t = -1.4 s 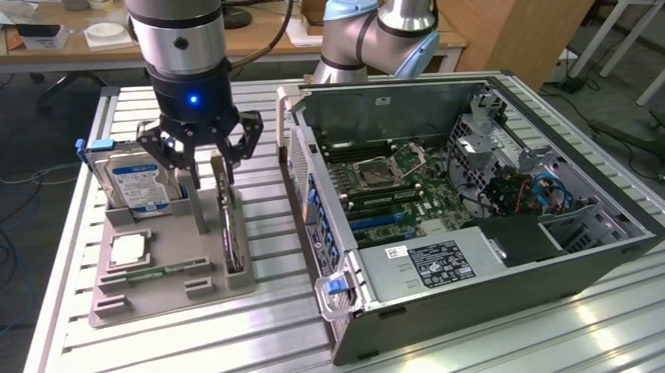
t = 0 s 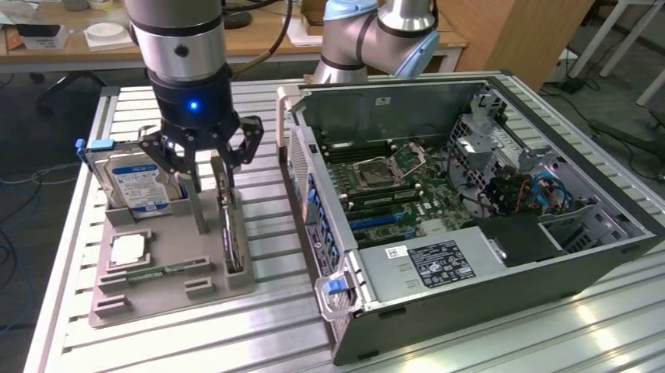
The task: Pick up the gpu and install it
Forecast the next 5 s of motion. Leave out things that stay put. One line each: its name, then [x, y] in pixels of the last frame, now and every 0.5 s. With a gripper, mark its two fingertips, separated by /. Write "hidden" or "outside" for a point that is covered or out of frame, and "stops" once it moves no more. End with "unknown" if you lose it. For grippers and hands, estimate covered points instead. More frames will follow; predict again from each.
gripper: [230, 187]/[200, 191] [230, 188]/[201, 192] [231, 190]/[201, 194] [231, 191]/[201, 195] [231, 193]/[202, 197] [231, 195]/[202, 199] [232, 197]/[202, 201] [232, 199]/[203, 204] [232, 201]/[203, 206] stops

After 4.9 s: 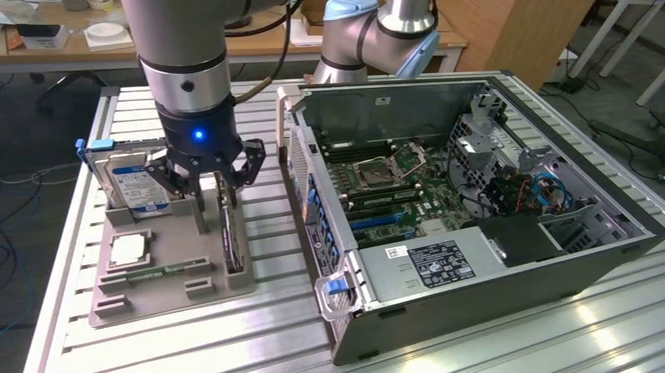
gripper: [233, 205]/[204, 210] [233, 207]/[205, 212] [234, 210]/[205, 214] [234, 212]/[206, 216] [235, 214]/[207, 218] [236, 217]/[207, 220] [236, 219]/[208, 222] [236, 222]/[209, 225] [237, 224]/[209, 227] stops

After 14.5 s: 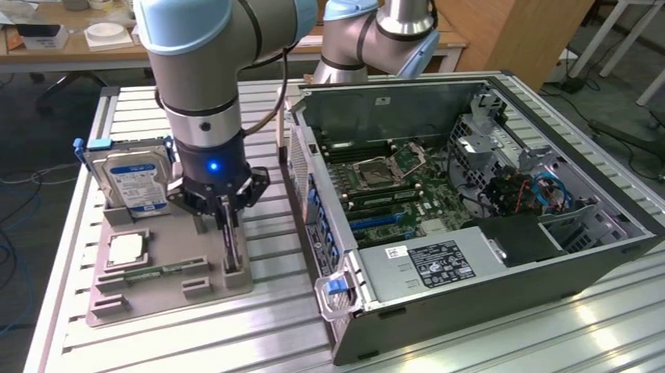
graphics card: [228, 219] [227, 215] [226, 212] [226, 209] [225, 205] [224, 202] [222, 198] [221, 192] [220, 184] [217, 174] [215, 163]
gripper: [234, 225]/[222, 228] [234, 222]/[221, 224] [233, 219]/[221, 221] [232, 215]/[220, 217] [232, 211]/[219, 213] [231, 207]/[218, 209] [230, 202]/[217, 204] [229, 196]/[216, 197] [228, 186]/[214, 188] [226, 175]/[212, 176] [224, 163]/[209, 164]

